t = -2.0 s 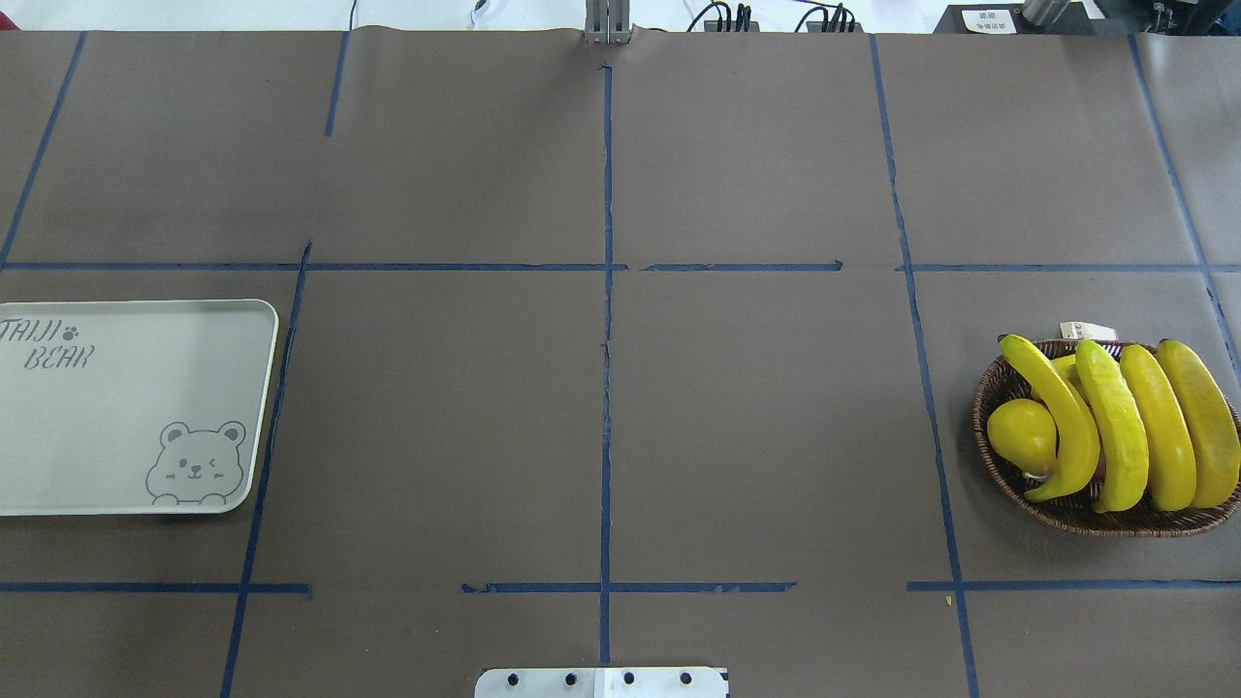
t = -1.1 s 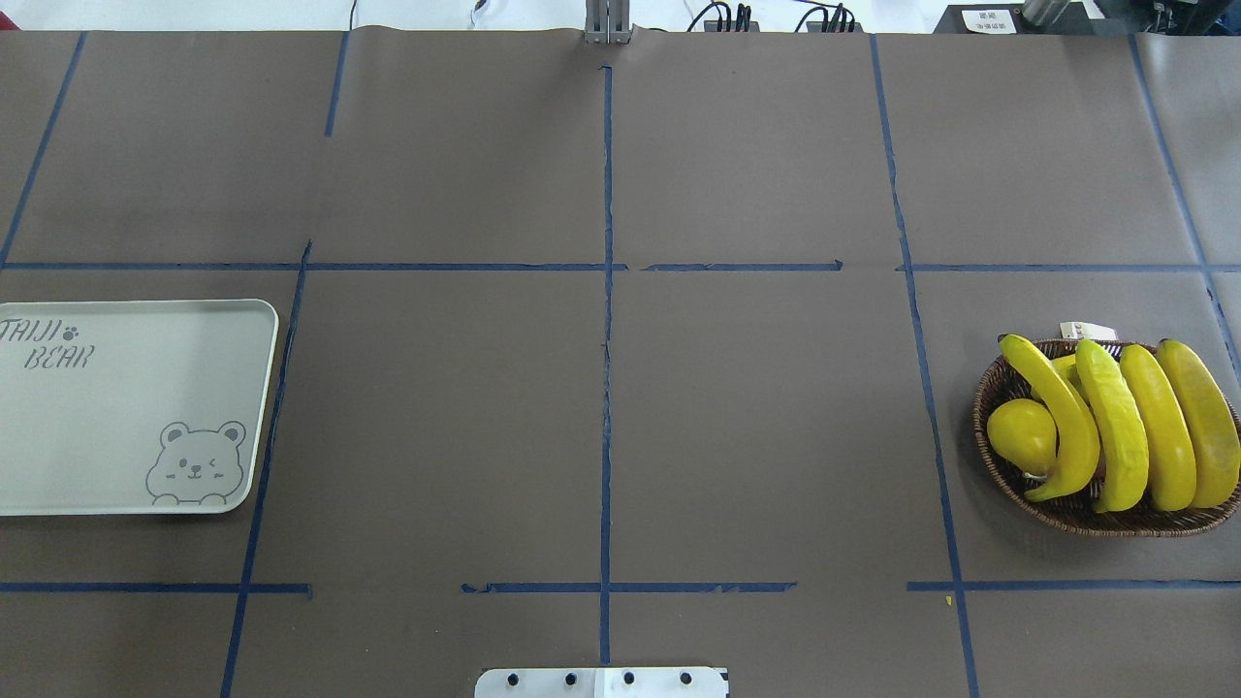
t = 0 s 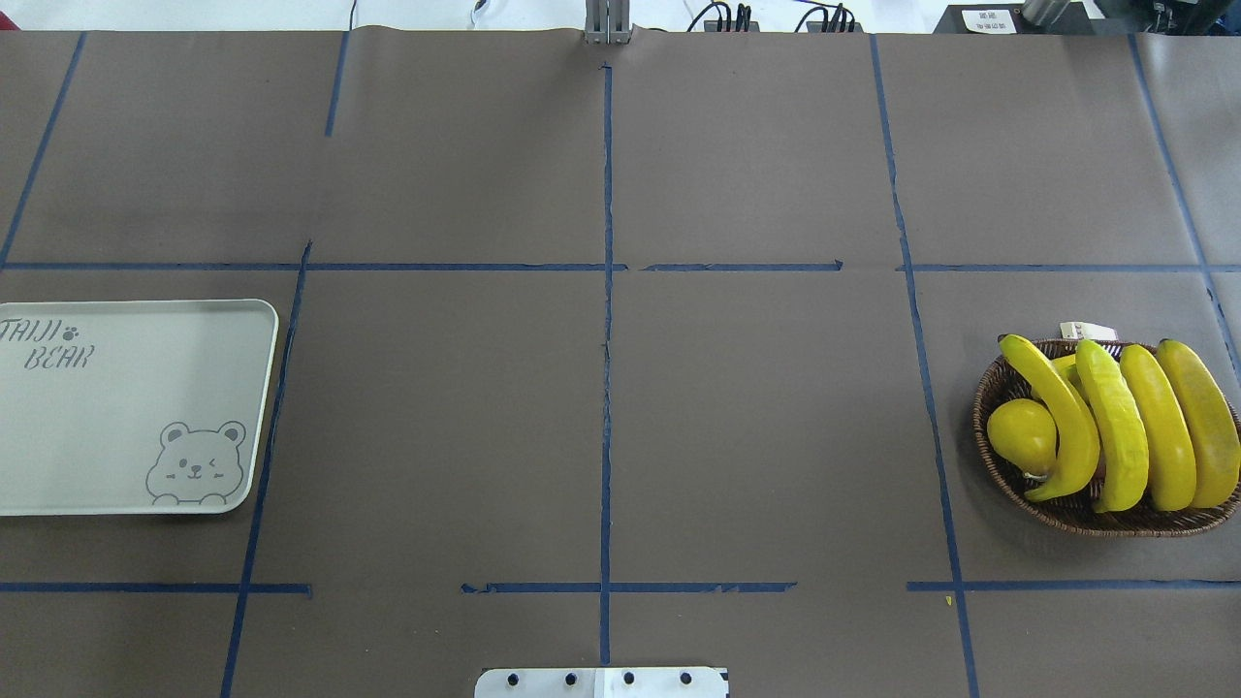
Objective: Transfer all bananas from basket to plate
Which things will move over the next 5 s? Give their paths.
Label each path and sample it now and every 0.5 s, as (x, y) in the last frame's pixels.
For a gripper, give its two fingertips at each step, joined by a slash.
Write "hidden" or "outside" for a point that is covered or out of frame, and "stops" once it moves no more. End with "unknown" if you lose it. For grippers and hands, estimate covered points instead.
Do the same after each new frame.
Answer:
robot's right gripper: outside outside outside outside outside outside outside (1219, 402)/outside (1208, 412)/outside (1187, 430)/outside (1194, 438)/outside

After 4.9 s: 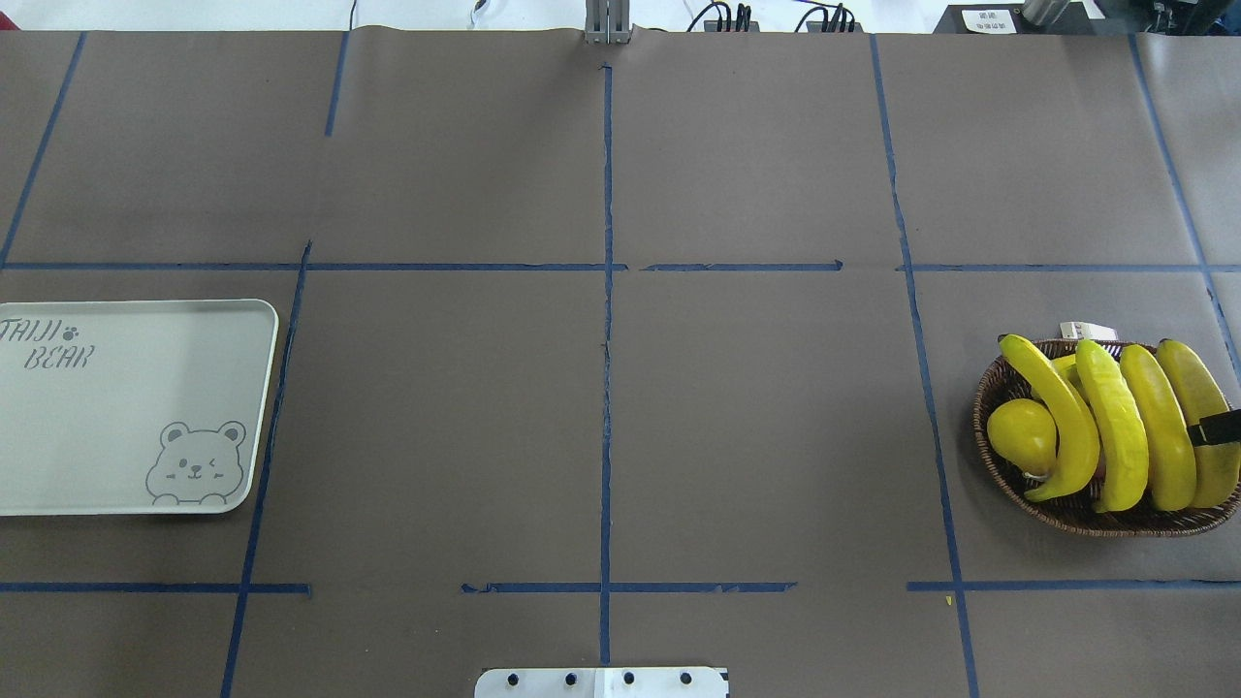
golden yellow banana: (1206, 419) (1206, 419) (1206, 419) (1206, 419) (1212, 420) (1230, 419) hidden hidden (1080, 200) (894, 257) (725, 305)
robot's left gripper: outside outside outside outside outside outside outside outside outside (98, 219)/(158, 194) (332, 216)/(388, 166)
robot's right gripper: (1192, 436)/outside (1196, 440)/outside (1190, 444)/outside (1189, 449)/outside (1200, 449)/(1232, 445) (1225, 456)/outside outside outside (1084, 215)/(1121, 218) (864, 275)/(900, 281) (702, 332)/(735, 338)

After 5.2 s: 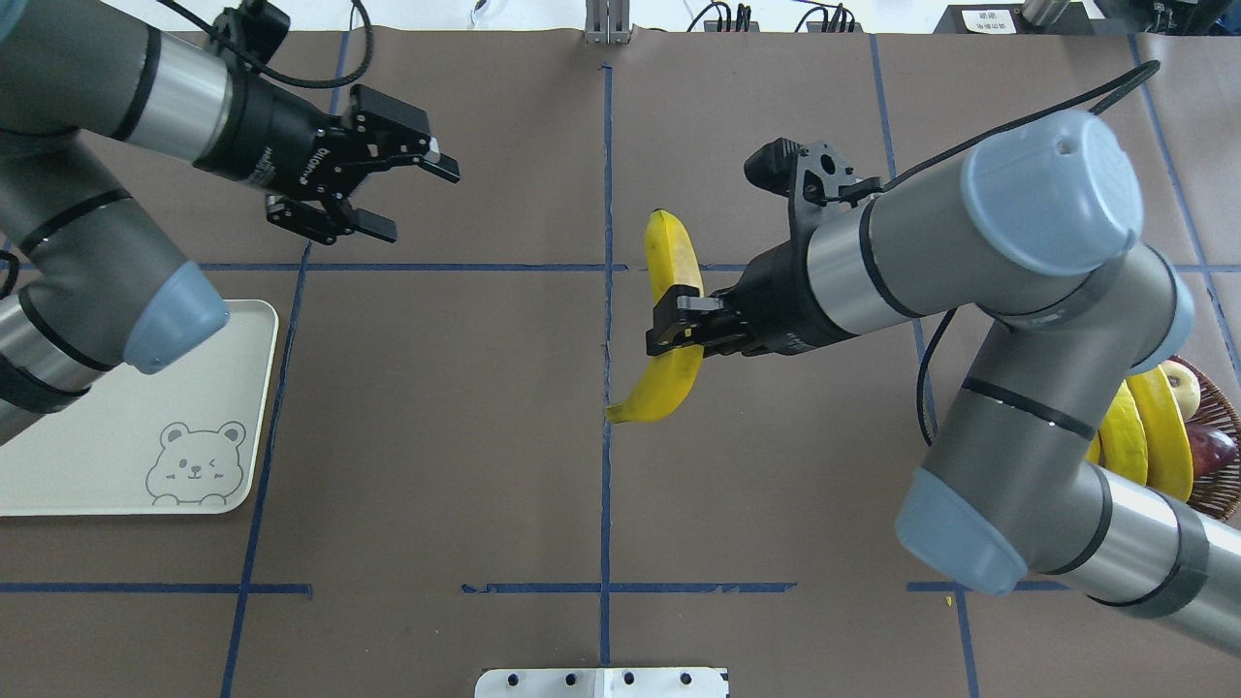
golden yellow banana: (669, 320) (614, 334) (601, 344) (594, 354) (590, 361) (597, 363) (573, 354) (433, 326) (235, 317) (71, 353) (25, 385)
robot's left gripper: (398, 231)/(456, 177) (500, 269)/(563, 213) (546, 304)/(613, 252) (570, 324)/(635, 277) (594, 327)/(635, 297) (603, 317)/(626, 300) (592, 307)/(614, 290) (489, 275)/(510, 258) (244, 281)/(266, 270) (64, 339)/(89, 333) (16, 376)/(42, 369)
robot's right gripper: (652, 346)/(686, 350) (588, 362)/(624, 366) (574, 363)/(610, 366) (567, 367)/(604, 371) (567, 368)/(604, 372) (556, 368)/(620, 375) (551, 363)/(638, 373) (605, 305)/(695, 324) (702, 254)/(786, 280) (766, 254)/(848, 278) (787, 260)/(869, 281)

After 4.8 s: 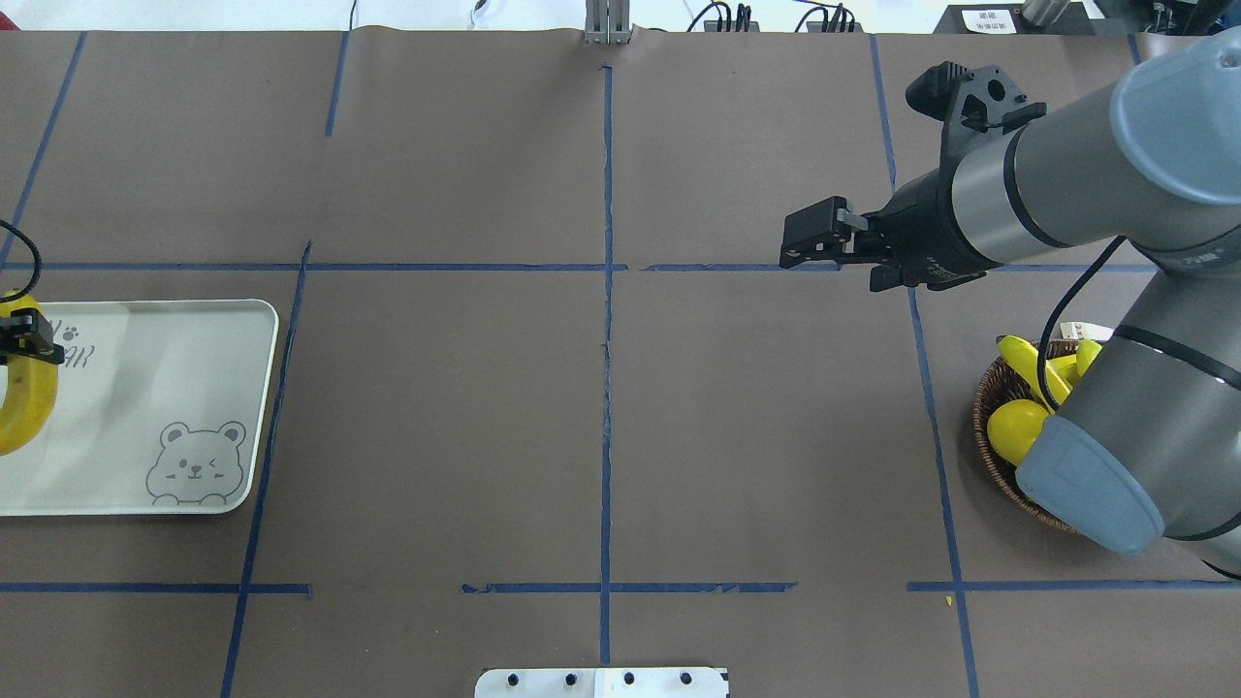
golden yellow banana: (23, 378) (26, 392) (29, 406) stops
robot's left gripper: (34, 361)/(59, 355) (9, 384)/(35, 377) outside/(50, 373) outside/(60, 348) (19, 319)/(96, 296) (46, 307)/(123, 285) (89, 319)/(166, 297) (102, 320)/(179, 298) stops
robot's right gripper: (785, 260)/(866, 281) (787, 259)/(869, 280) (794, 257)/(876, 277) (893, 256)/(980, 257) (1067, 298)/(1154, 285) (1142, 351)/(1223, 333) (1123, 398)/(1200, 384) (1109, 427)/(1169, 420) (1105, 440)/(1158, 433) (1098, 441)/(1146, 435) (1098, 442)/(1145, 435)

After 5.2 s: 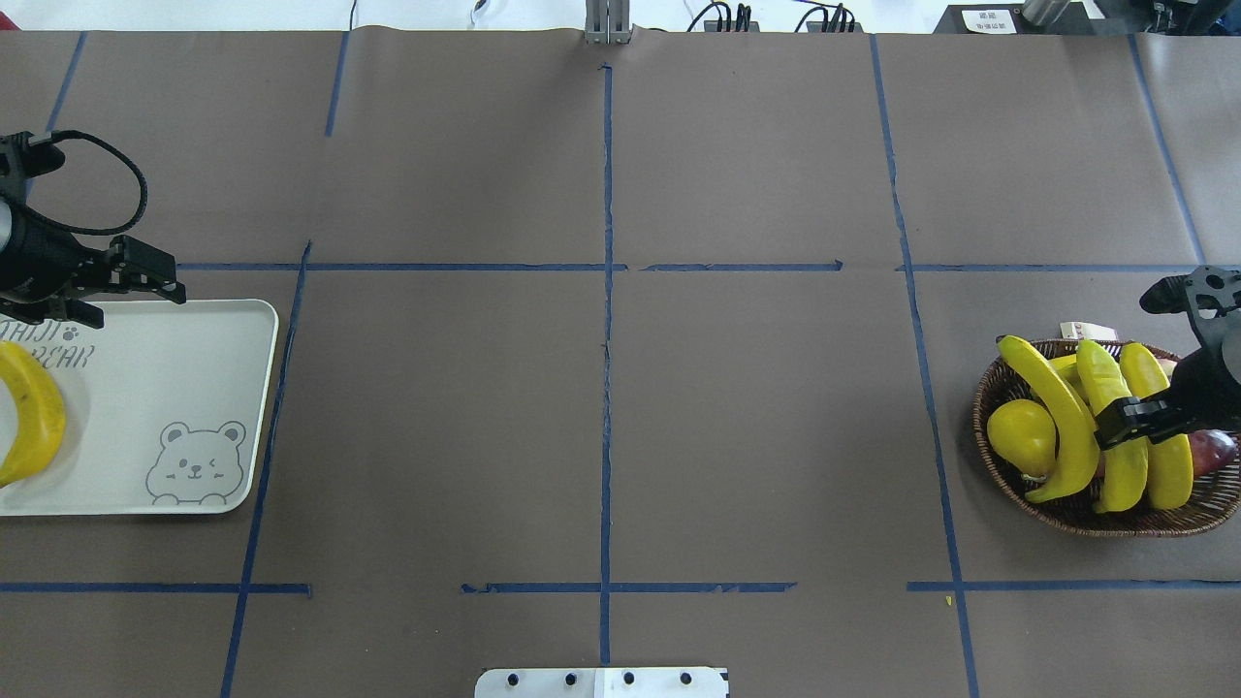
bright yellow banana: (1117, 425) (1117, 425) (1121, 419) (1187, 385) (1205, 328) (1065, 264) (899, 263) (724, 335) (636, 378) (616, 385) (610, 388)
robot's left gripper: (105, 318)/(181, 296) (105, 318)/(181, 296) (105, 318)/(181, 296) (104, 318)/(181, 296) (115, 316)/(191, 294) (235, 293)/(306, 260) (383, 278)/(443, 227) (429, 262)/(484, 203) (485, 300)/(542, 245) (542, 334)/(604, 282) (583, 363)/(647, 314)
robot's right gripper: (1099, 442)/(1146, 436) (1103, 443)/(1142, 437) (1110, 439)/(1140, 435) (1156, 412)/(1189, 408) (1217, 349)/outside (1064, 261)/(1092, 264) (889, 266)/(917, 273) (690, 355)/(720, 361) (623, 395)/(654, 400) (604, 405)/(636, 409) (597, 406)/(630, 410)

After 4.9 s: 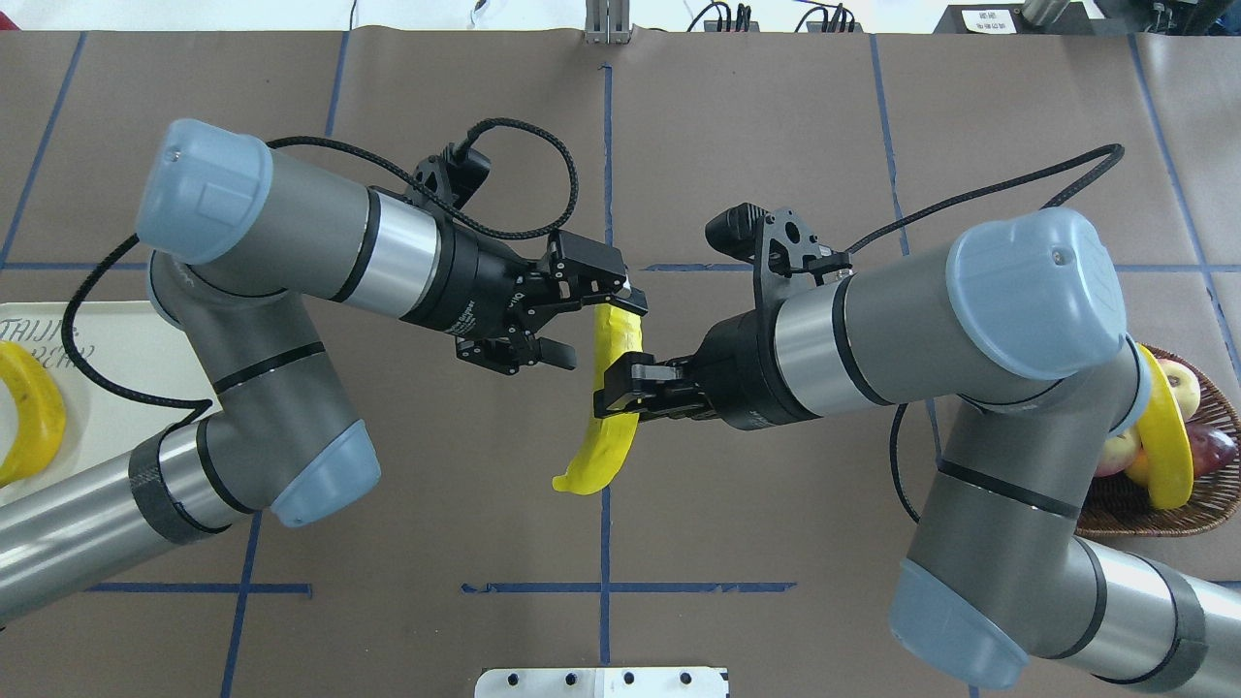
bright yellow banana: (611, 388) (609, 390) (606, 392) (585, 388) (565, 385) (420, 338) (225, 375) (115, 399) (92, 404) stops
robot's left gripper: (575, 355)/(640, 305) (596, 372)/(657, 328) (615, 366)/(648, 343) (617, 363)/(641, 346) (588, 351)/(610, 335) (434, 305)/(455, 290) (212, 335)/(235, 324) (118, 374)/(143, 362) (92, 375)/(118, 365) (68, 375)/(124, 357) (58, 344)/(125, 313)
robot's right gripper: (598, 406)/(631, 410) (596, 405)/(629, 409) (596, 406)/(628, 410) (585, 401)/(644, 409) (581, 391)/(665, 404) (597, 360)/(679, 381) (621, 346)/(701, 370) (626, 341)/(704, 365) (626, 342)/(705, 366) (631, 340)/(709, 364) (697, 324)/(772, 351)

